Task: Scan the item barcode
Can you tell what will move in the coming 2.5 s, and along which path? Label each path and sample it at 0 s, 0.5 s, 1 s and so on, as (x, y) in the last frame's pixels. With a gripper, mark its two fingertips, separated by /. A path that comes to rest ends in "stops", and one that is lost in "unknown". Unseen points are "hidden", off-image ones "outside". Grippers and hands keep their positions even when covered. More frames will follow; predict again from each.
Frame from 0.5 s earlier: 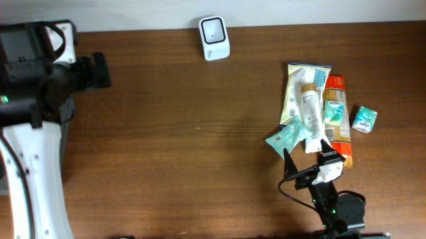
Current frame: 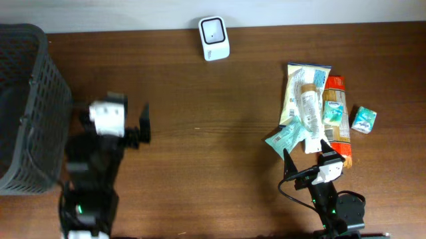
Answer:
robot's left gripper: (104, 101)/(145, 106) (116, 146)/(153, 150) (119, 149)/(156, 155) stops

